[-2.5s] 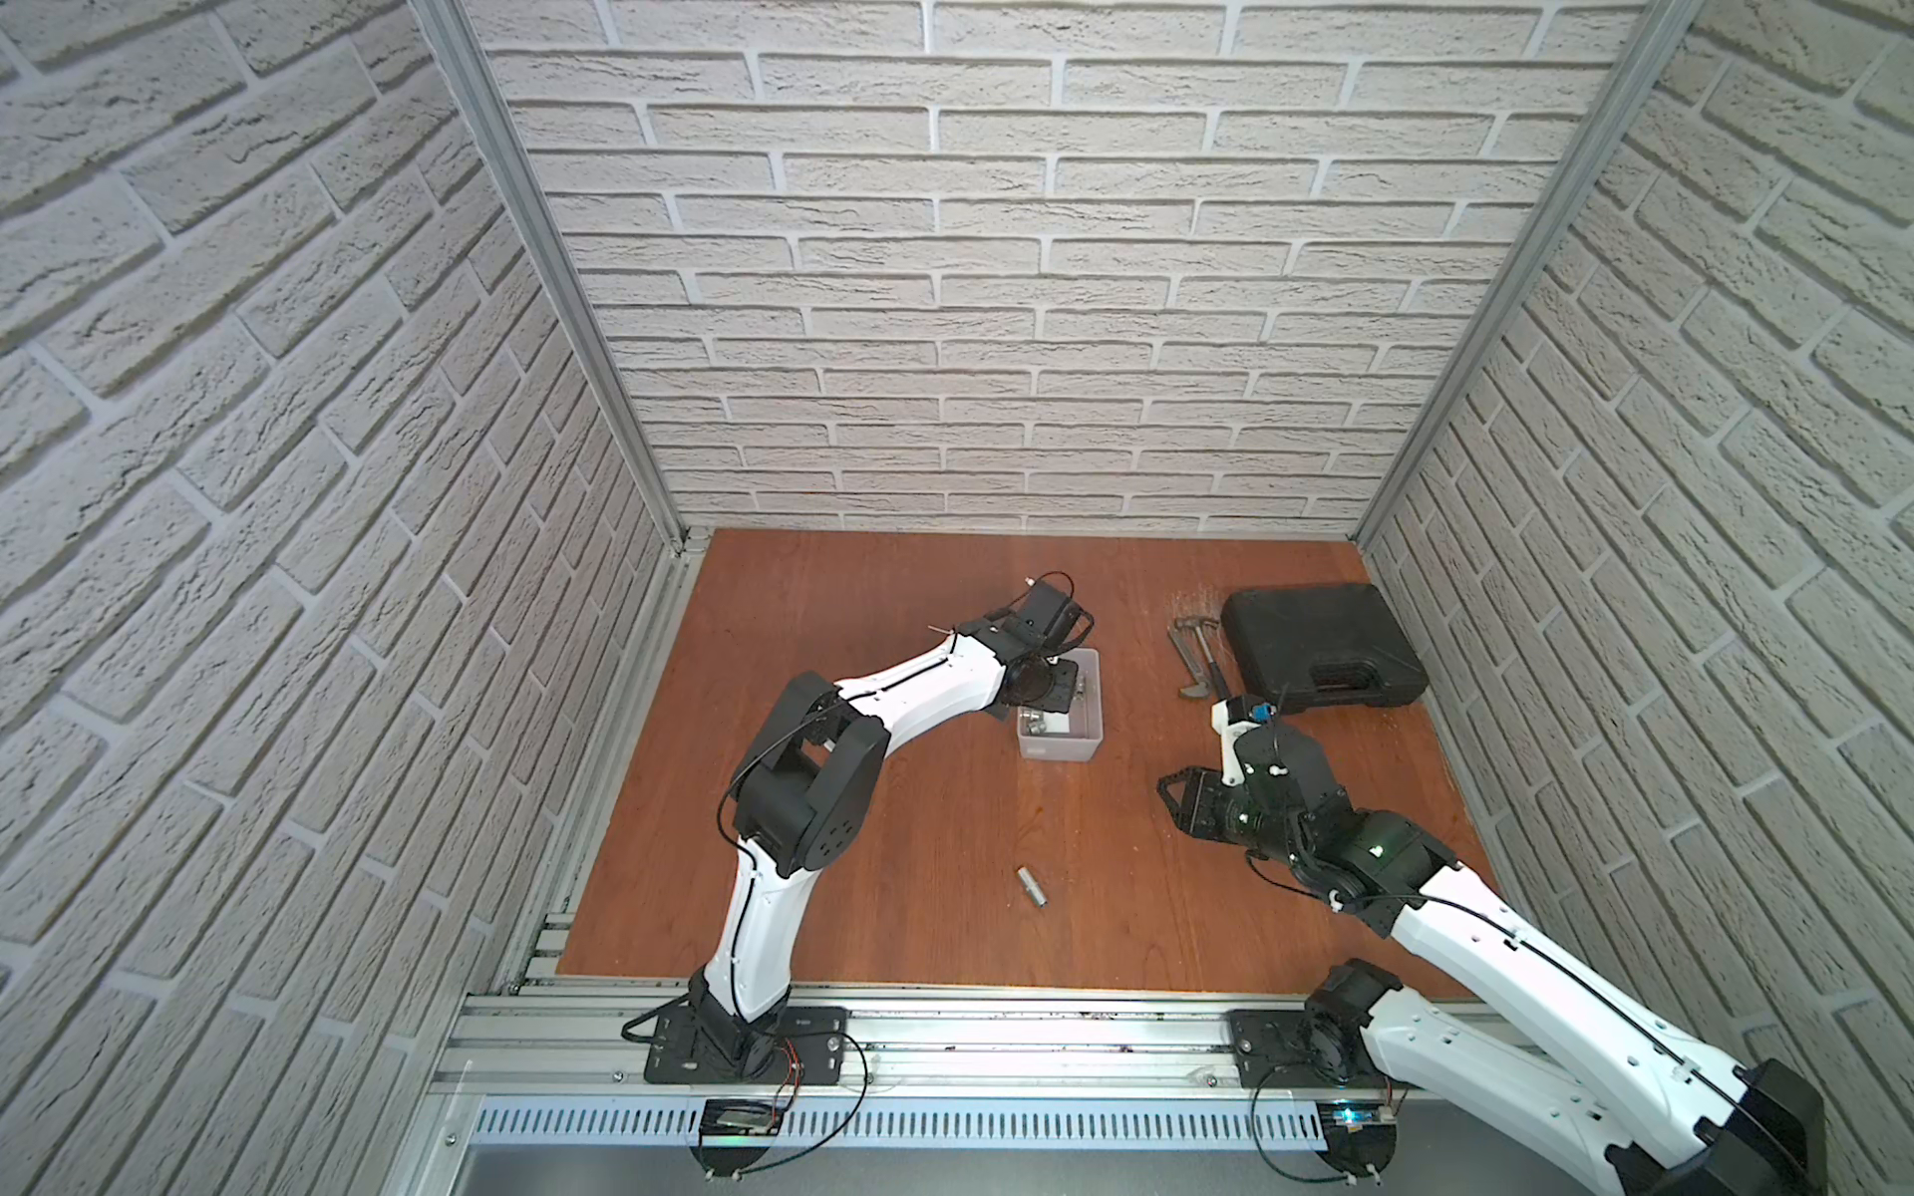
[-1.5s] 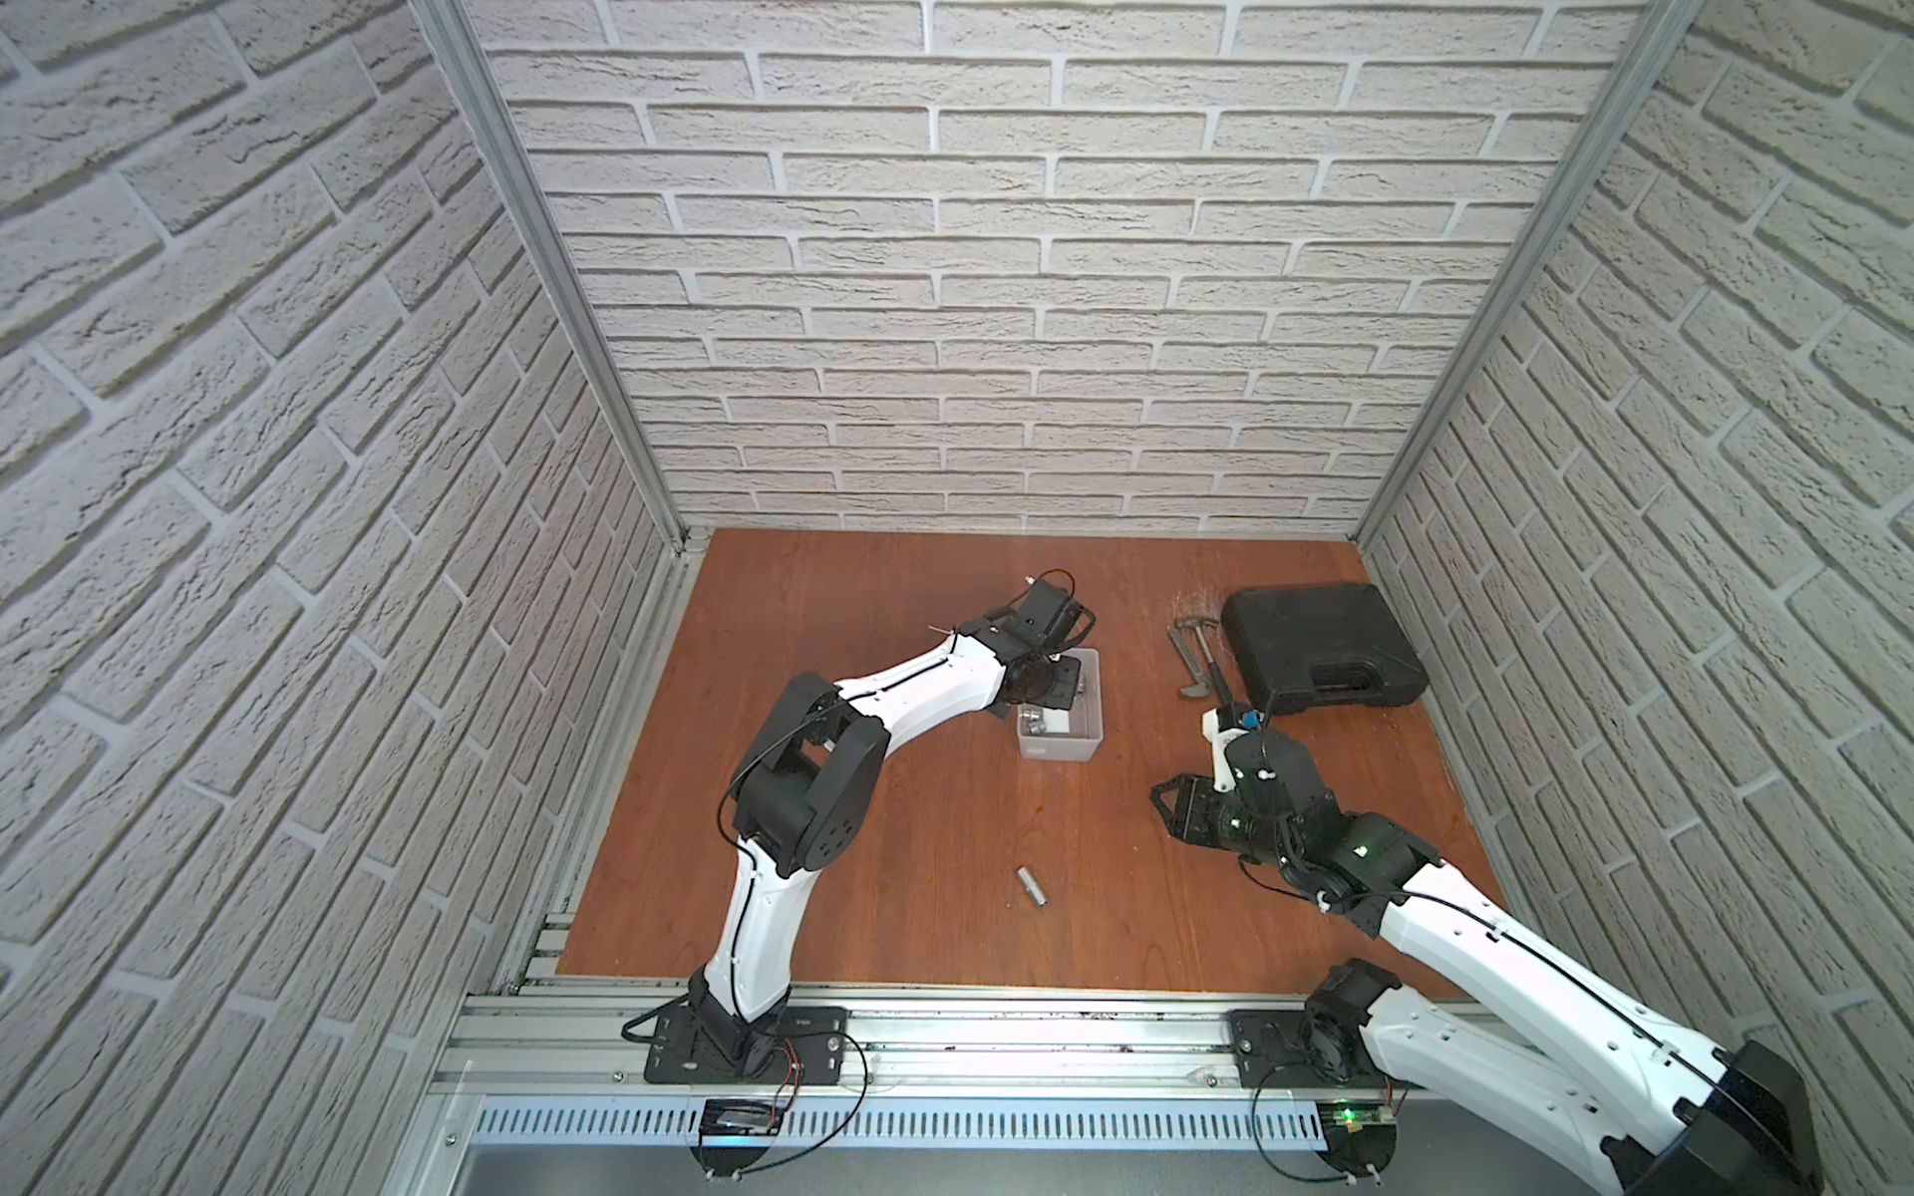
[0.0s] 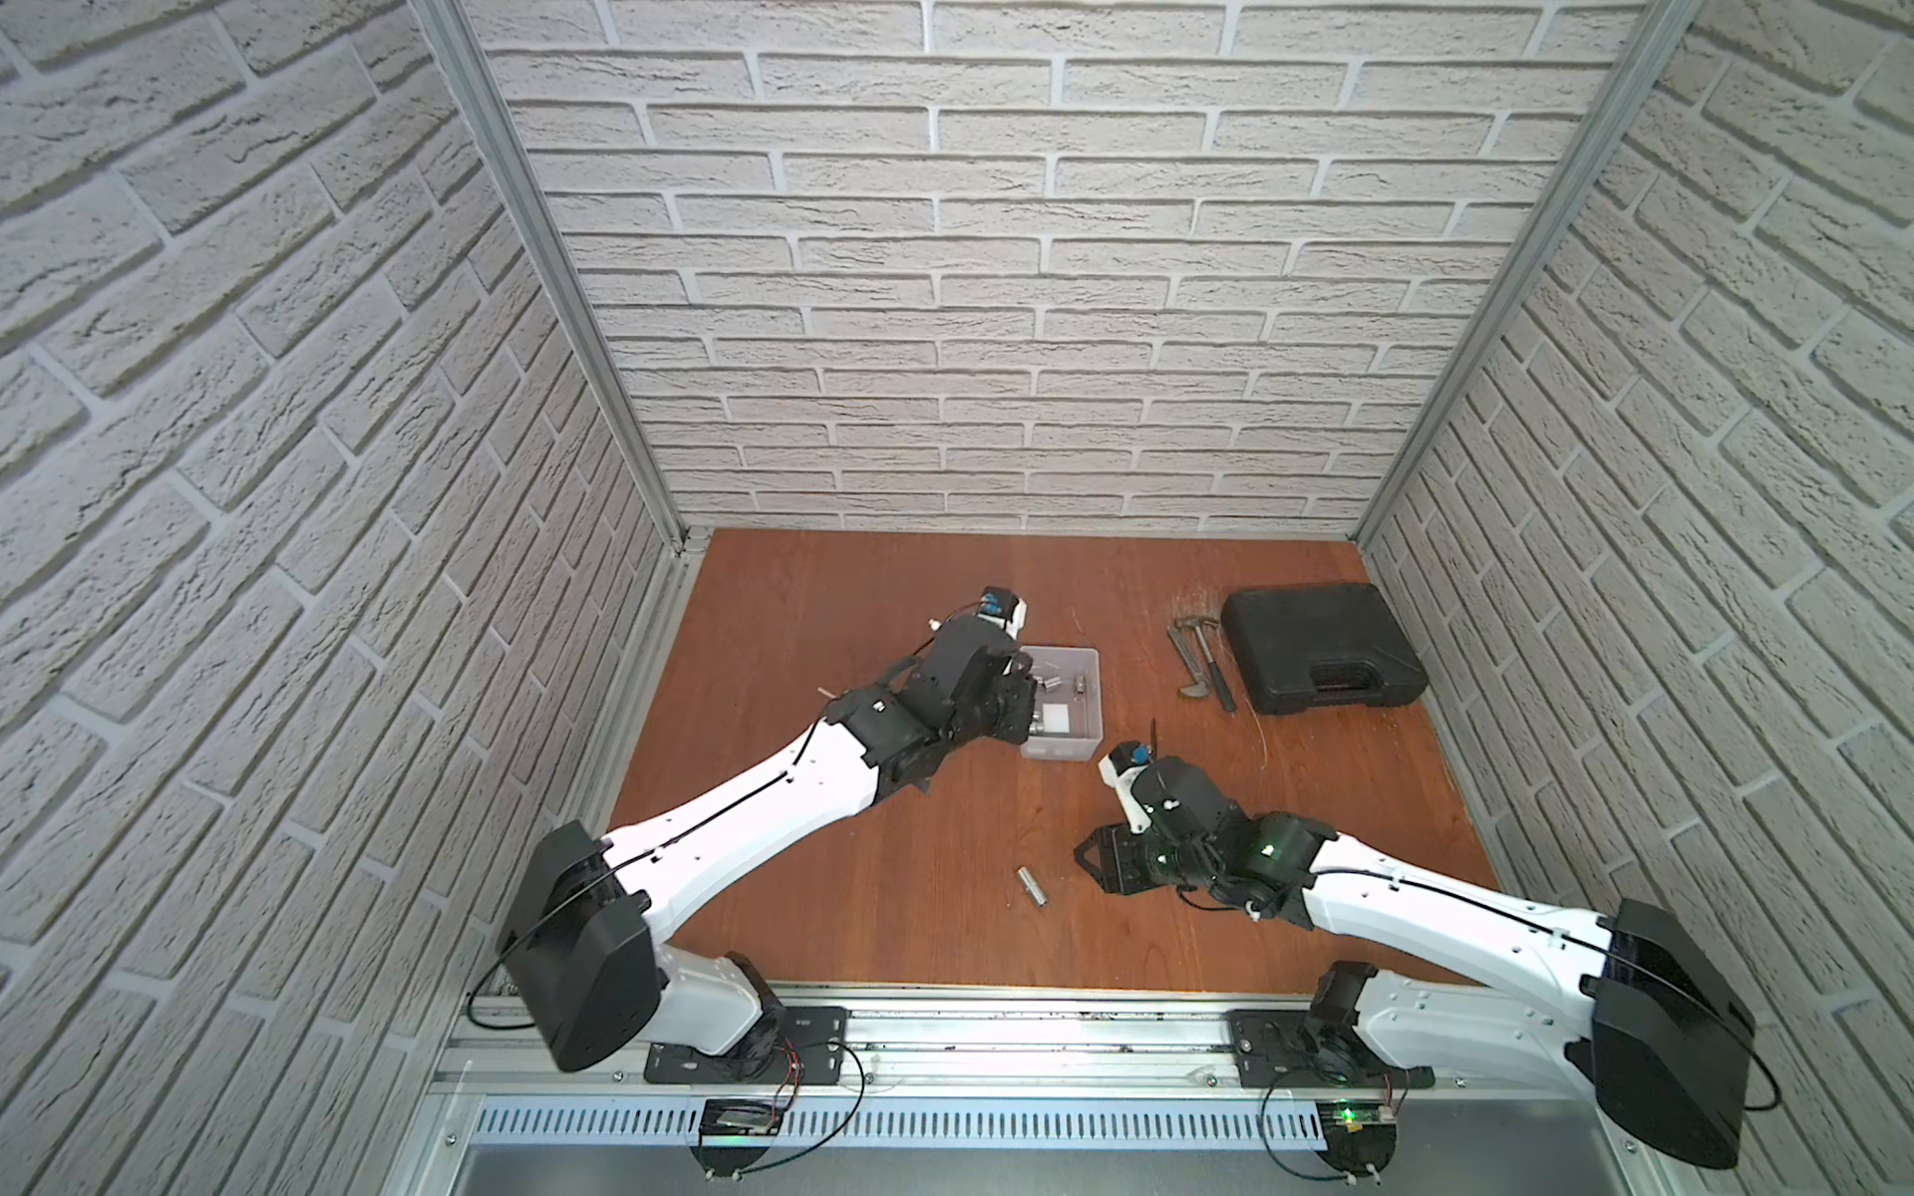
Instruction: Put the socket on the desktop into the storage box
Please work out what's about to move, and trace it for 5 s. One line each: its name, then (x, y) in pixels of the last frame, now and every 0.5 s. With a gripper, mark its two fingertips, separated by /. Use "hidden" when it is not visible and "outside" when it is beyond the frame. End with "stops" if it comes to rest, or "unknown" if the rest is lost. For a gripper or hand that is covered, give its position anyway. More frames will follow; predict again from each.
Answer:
small silver metal socket: (1032, 885) (1032, 885) (1032, 885) hidden hidden hidden hidden hidden hidden (1056, 821) (1047, 804)
robot's left gripper: (1013, 681)/(1037, 684) (944, 786)/(967, 785) (964, 790)/(985, 788) (968, 791)/(990, 788) (968, 792)/(990, 790) (967, 794)/(989, 791) (967, 794)/(988, 792) (966, 795)/(988, 792) (967, 798)/(989, 795) (1002, 771)/(1022, 768) (1034, 783)/(1052, 778)
robot's right gripper: (1076, 857)/(1106, 850) (1034, 868)/(1061, 858) (1030, 878)/(1057, 866) (1026, 887)/(1053, 874) (1023, 894)/(1044, 883) (1032, 891)/(1047, 883) (1045, 882)/(1057, 875) (1080, 854)/(1093, 851) (1090, 857)/(1104, 854) (1049, 834)/(1059, 831) (1043, 810)/(1053, 807)

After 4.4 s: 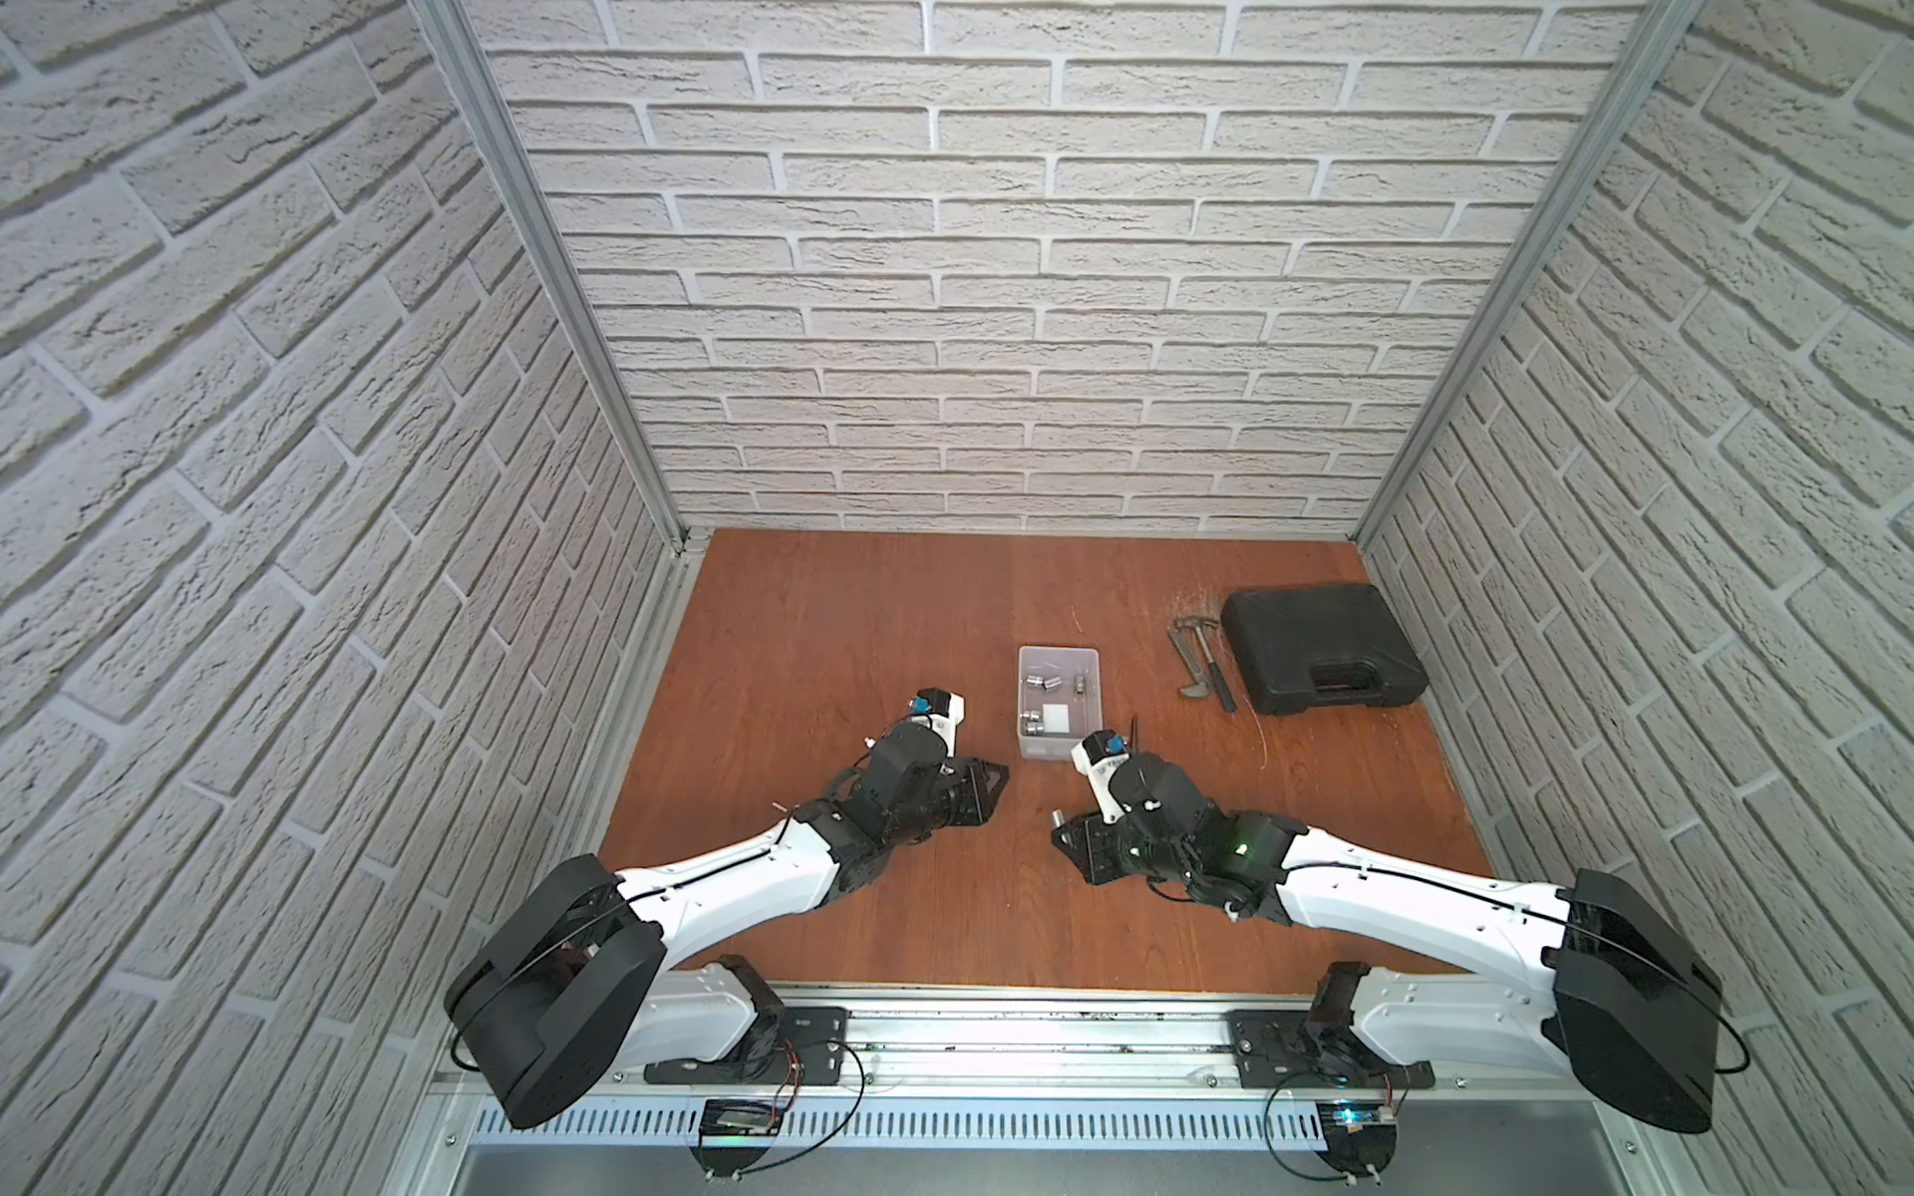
small silver metal socket: (1059, 825) (1047, 804) (1048, 801) (1050, 798) (1048, 798) (1047, 798) (1055, 778) (1065, 753) (1071, 739) hidden hidden
robot's left gripper: (991, 777)/(1009, 774) (1031, 778)/(1049, 774) (1041, 787)/(1057, 782) (1052, 788)/(1058, 785) (1044, 784)/(1051, 780) (1044, 784)/(1051, 780) (1044, 783)/(1051, 780) (1014, 765)/(1046, 758) (967, 763)/(1005, 765) (957, 773)/(998, 777) (949, 773)/(992, 777)
robot's right gripper: (1055, 837)/(1066, 834) (1041, 816)/(1050, 813) (1046, 804)/(1055, 801) (1045, 808)/(1055, 806) (1037, 808)/(1059, 804) (1038, 813)/(1055, 810) (1042, 811)/(1051, 810) (1059, 805)/(1069, 803) (1070, 717)/(1081, 718) (1072, 682)/(1083, 684) (1071, 693)/(1083, 695)

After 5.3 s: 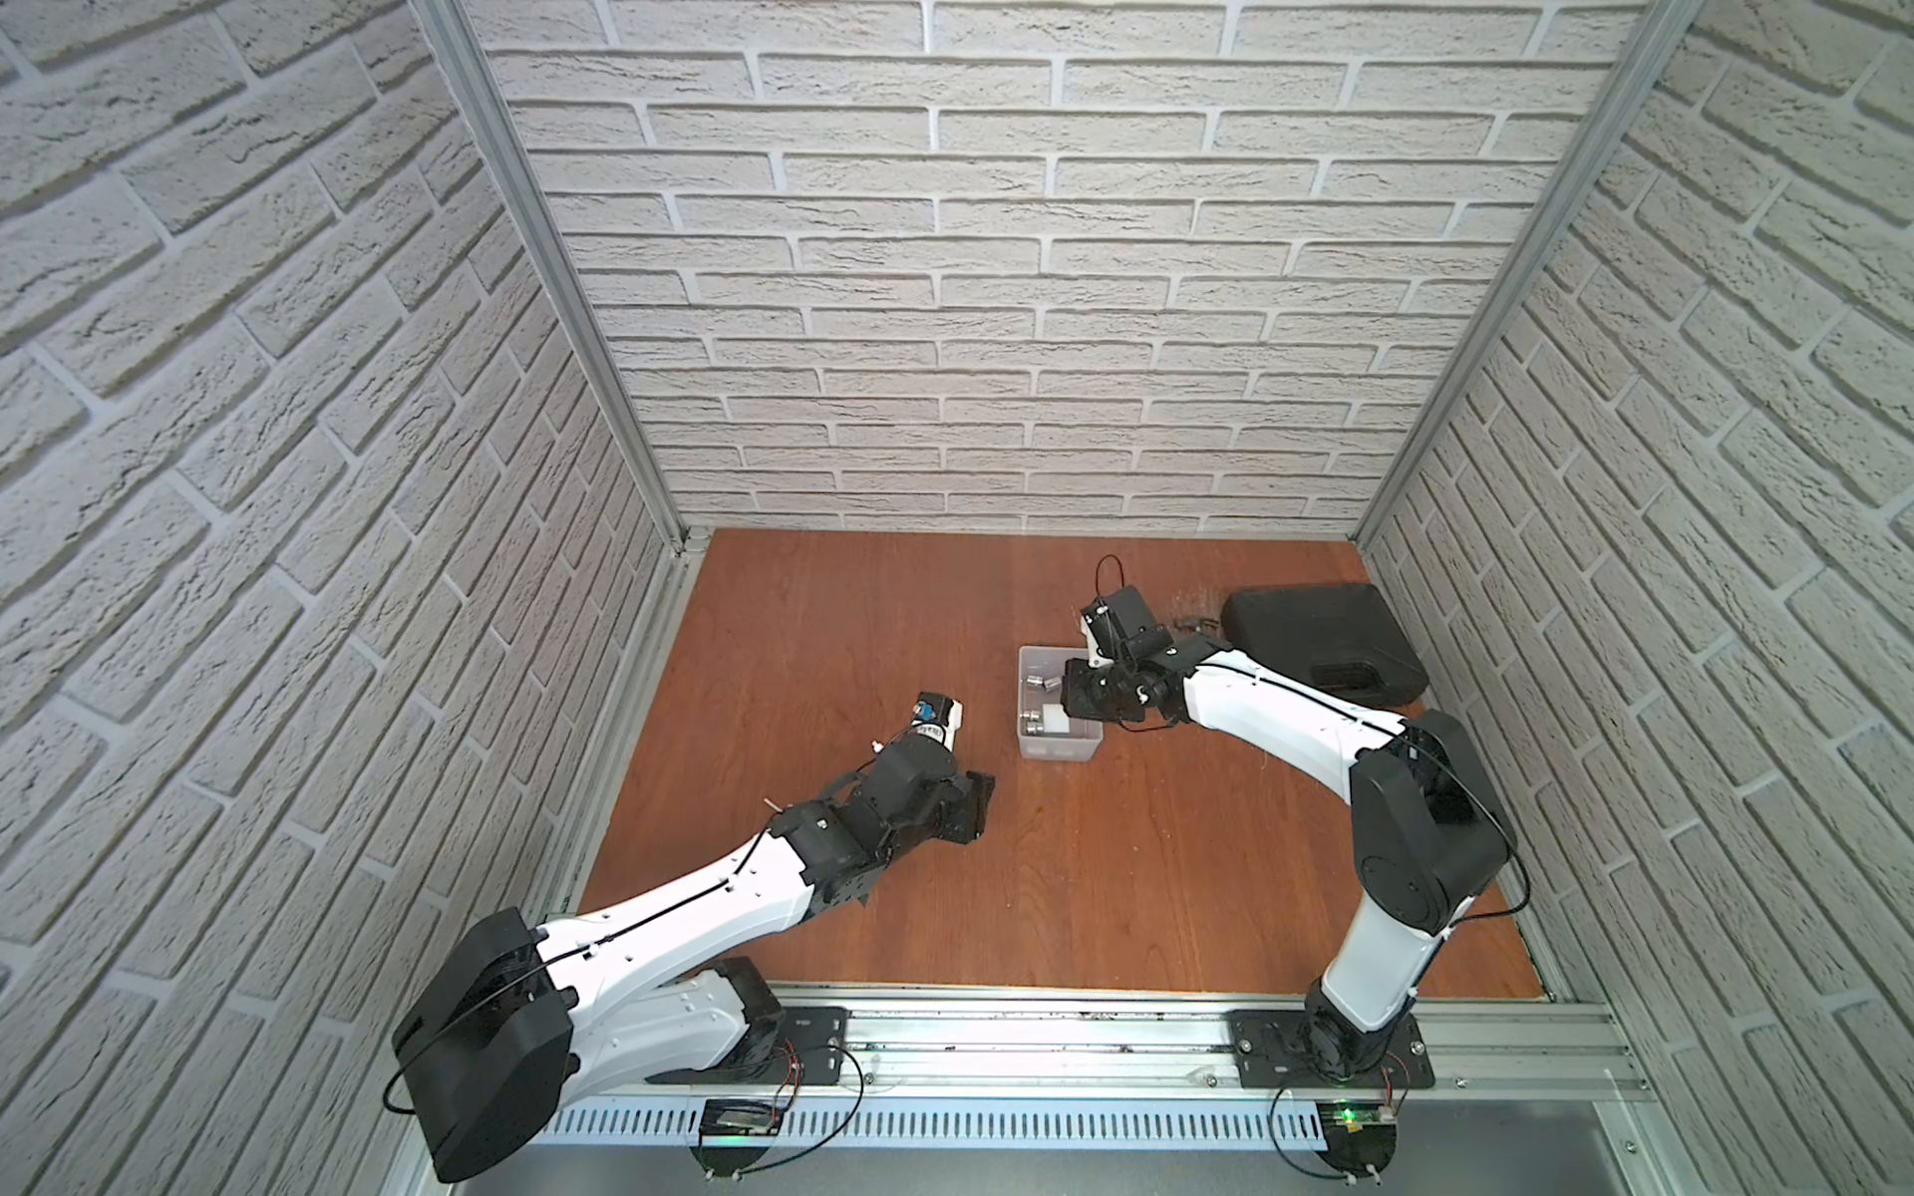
robot's left gripper: (949, 776)/(992, 779) (950, 777)/(993, 780) (950, 779)/(993, 782) (950, 780)/(992, 782) (929, 750)/(994, 754) (838, 636)/(912, 617) (685, 697)/(751, 662) (664, 699)/(732, 666) (697, 680)/(765, 657) (704, 724)/(774, 706) (714, 712)/(783, 698)
robot's right gripper: (1064, 698)/(1075, 700) (1058, 692)/(1068, 693) (1052, 689)/(1070, 691) (1046, 685)/(1079, 688) (1115, 687)/(1153, 688) (1201, 698)/(1250, 697) (1353, 705)/(1414, 737) (1284, 697)/(1356, 718) (1210, 697)/(1277, 693) stops

